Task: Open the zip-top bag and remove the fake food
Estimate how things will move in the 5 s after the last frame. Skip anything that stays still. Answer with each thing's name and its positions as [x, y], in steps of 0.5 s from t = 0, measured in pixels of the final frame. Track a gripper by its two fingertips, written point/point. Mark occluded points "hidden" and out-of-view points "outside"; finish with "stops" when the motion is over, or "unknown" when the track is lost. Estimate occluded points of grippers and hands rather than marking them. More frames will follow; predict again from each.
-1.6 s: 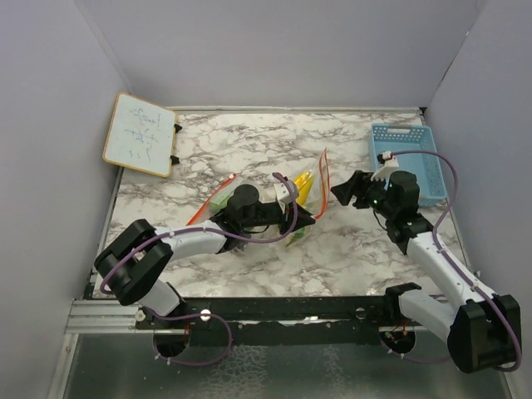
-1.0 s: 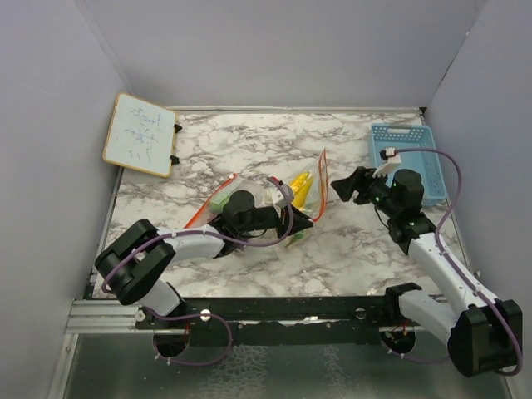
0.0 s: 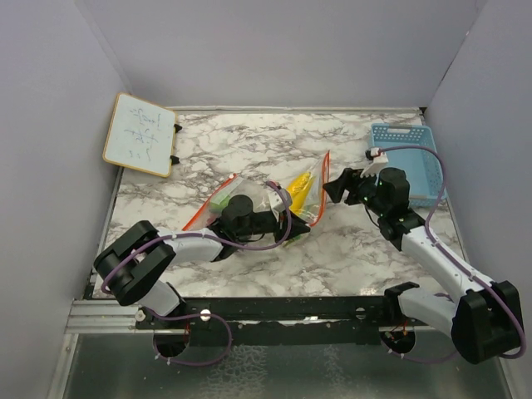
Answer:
robot's right gripper: [325, 185]/[341, 183] [325, 185]/[342, 183] [326, 183]/[343, 181] [326, 185]/[342, 183] [323, 190]/[339, 189] [335, 177]/[337, 177] [328, 175]/[329, 175] [329, 176]/[330, 175] [330, 179]/[331, 179] [329, 179]/[340, 179] [332, 174]/[342, 175]

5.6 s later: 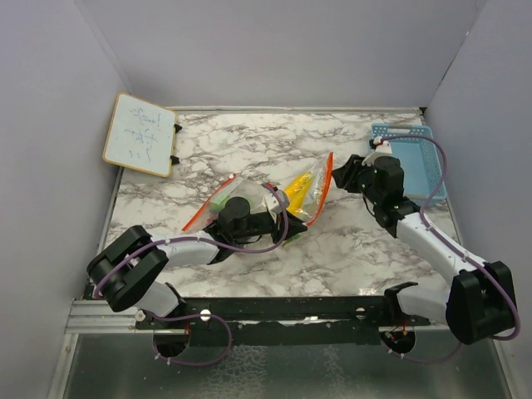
clear zip-top bag with orange seal and yellow food: [303, 199] [303, 199] [299, 199] [299, 199] [299, 199] [299, 200] [298, 200] [298, 200] [298, 200] [288, 195] [275, 188]
long green chili pepper: [303, 209] [303, 209] [303, 210] [303, 210] [303, 210] [303, 210] [303, 210] [303, 210] [303, 210] [291, 202] [277, 192]
yellow toy bananas: [294, 194] [294, 194] [292, 194] [292, 194] [291, 195] [291, 196] [290, 197] [291, 198] [292, 199] [284, 192] [273, 185]
robot's left gripper: [307, 225]/[308, 228] [307, 225]/[308, 227] [306, 225]/[307, 227] [305, 220]/[310, 235] [307, 197]/[321, 220] [300, 172]/[315, 181] [303, 171]/[317, 178] [314, 178]/[325, 184] [316, 183]/[316, 184] [307, 171]/[307, 171] [290, 145]/[290, 145]
robot's right gripper: [334, 171]/[344, 172] [330, 172]/[340, 173] [319, 177]/[328, 177] [313, 188]/[321, 187] [312, 196]/[320, 194] [308, 200]/[315, 197] [306, 201]/[314, 198] [306, 201]/[313, 198] [308, 199]/[314, 197] [297, 187]/[298, 187] [265, 172]/[266, 172]

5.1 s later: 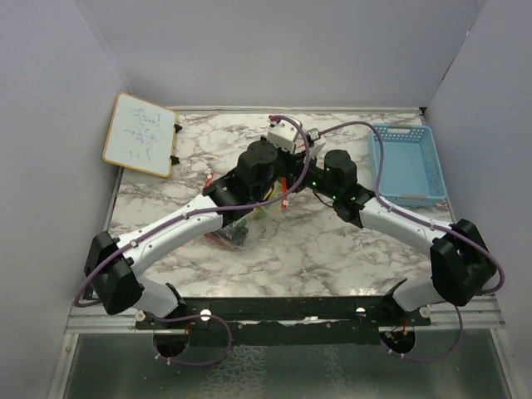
clear zip-top bag with orange seal and yellow food: [273, 186] [292, 193] [299, 196] [298, 195] [298, 195] [298, 196] [298, 196] [296, 199] [295, 199] [299, 188] [303, 193]
long green chili pepper: [274, 190] [293, 195] hidden hidden hidden hidden [299, 198] hidden hidden [303, 193] [309, 199]
yellow toy bananas: [271, 183] [288, 188] [294, 191] [293, 192] [293, 193] [293, 194] [293, 195] [294, 196] [293, 195] [287, 187] [299, 196]
robot's left gripper: [293, 148]/[293, 148] [310, 170]/[310, 170] [313, 173]/[314, 173] [322, 178]/[322, 178] [320, 177]/[321, 177] [317, 182]/[317, 182] [315, 181]/[315, 181] [311, 178]/[311, 178] [310, 177]/[310, 177] [311, 160]/[311, 160] [310, 156]/[310, 156]
robot's right gripper: [271, 175]/[272, 174] [315, 194]/[316, 194] [329, 205]/[343, 205] [318, 193]/[319, 193] [316, 190]/[317, 190] [312, 185]/[313, 185] [315, 184]/[316, 184] [312, 193]/[314, 193] [299, 194]/[303, 195] [277, 164]/[282, 164] [302, 175]/[307, 175]

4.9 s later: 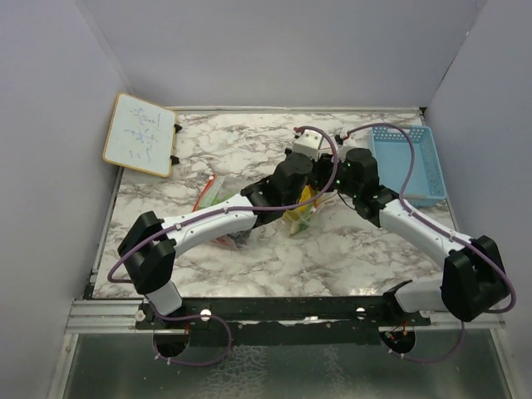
clear zip-top bag with orange seal and yellow food: [305, 193] [287, 195] [278, 195] [274, 196] [272, 196] [277, 195] [278, 196] stops
clear zip-top bag with green and dark food: [221, 212] [221, 212] [216, 212] [208, 212] [200, 212] stops
long green chili pepper: [311, 199] [296, 197] hidden hidden hidden hidden hidden hidden [288, 203] [288, 203] hidden
yellow toy bananas: [301, 196] [285, 194] [275, 190] [268, 185] [262, 181] [266, 182] stops
robot's left gripper: [311, 157]/[311, 157] [277, 163]/[277, 163] [241, 162]/[242, 162] [291, 174]/[292, 174] [303, 172]/[303, 172] [308, 175]/[308, 175] [310, 175]/[310, 175] [310, 176]/[310, 176] [310, 173]/[310, 173] [312, 176]/[312, 177] [312, 178]/[312, 178]
robot's right gripper: [301, 176]/[306, 176] [265, 196]/[270, 195] [234, 196]/[240, 193] [285, 201]/[292, 200] [293, 204]/[312, 203] [300, 195]/[301, 194] [292, 199]/[293, 199] [285, 199]/[290, 200] [284, 204]/[304, 208] [292, 198]/[300, 200] [292, 192]/[297, 194]

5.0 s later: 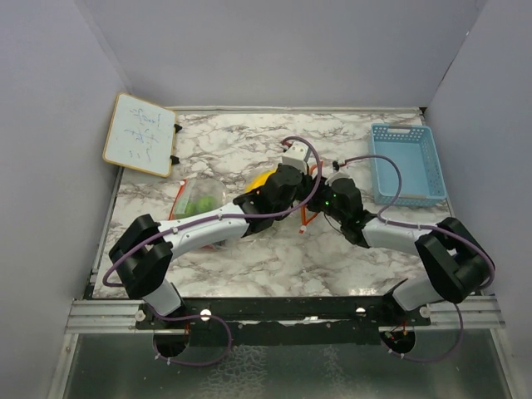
clear zip-top bag with orange seal and yellow food: [281, 197] [282, 198] [287, 199] [290, 201] [292, 201] stops
long green chili pepper: hidden hidden [297, 204] [304, 196] [313, 184] [327, 171] [393, 151] [406, 170] stops
yellow toy bananas: [268, 186] [268, 188] [270, 192] [274, 198] [277, 205] [281, 212] stops
robot's left gripper: [312, 178]/[312, 178] [311, 178]/[311, 178] [313, 182]/[314, 182] [309, 183]/[309, 183] [300, 182]/[301, 182] [300, 183]/[301, 184] stops
robot's right gripper: [292, 192]/[297, 194] [288, 188]/[297, 190] [292, 193]/[295, 194] [304, 192]/[307, 193] [314, 189]/[317, 189] [330, 155]/[334, 155] [406, 136]/[410, 139] [424, 161]/[426, 165] [417, 147]/[426, 167] [403, 162]/[407, 169] [390, 181]/[391, 182]

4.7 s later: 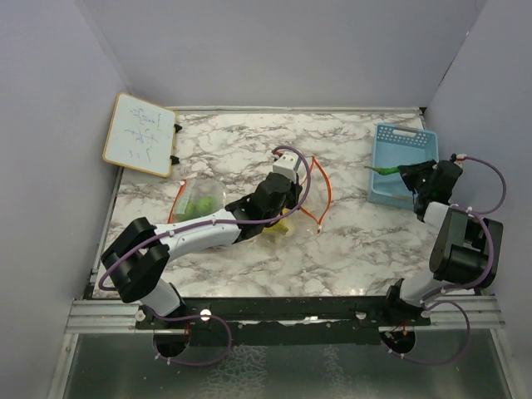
clear zip-top bag with orange seal and yellow food: [294, 201] [294, 201] [294, 202] [294, 203] [293, 204] [292, 205] [292, 205] [292, 205] [291, 206] [288, 208] [287, 209]
long green chili pepper: [406, 168] [406, 163] [407, 161] [409, 160] [405, 151] [394, 154] [393, 161] [396, 168] stops
robot's left gripper: [301, 187]/[301, 187] [300, 187]/[301, 187] [300, 188]/[301, 188] [300, 188]/[300, 188] [299, 190]/[299, 190] [297, 191]/[297, 191] [298, 191]/[298, 191] [299, 192]/[299, 192] [300, 191]/[300, 191] [297, 193]/[297, 193] [291, 199]/[291, 199]
robot's right gripper: [400, 167]/[400, 168] [390, 177]/[391, 179] [393, 162]/[399, 173] [391, 162]/[395, 171] [394, 159]/[397, 161] [385, 160]/[389, 163] [395, 161]/[401, 166] [376, 160]/[378, 162] [316, 175]/[320, 174] [288, 199]/[293, 198] [277, 209]/[284, 208]

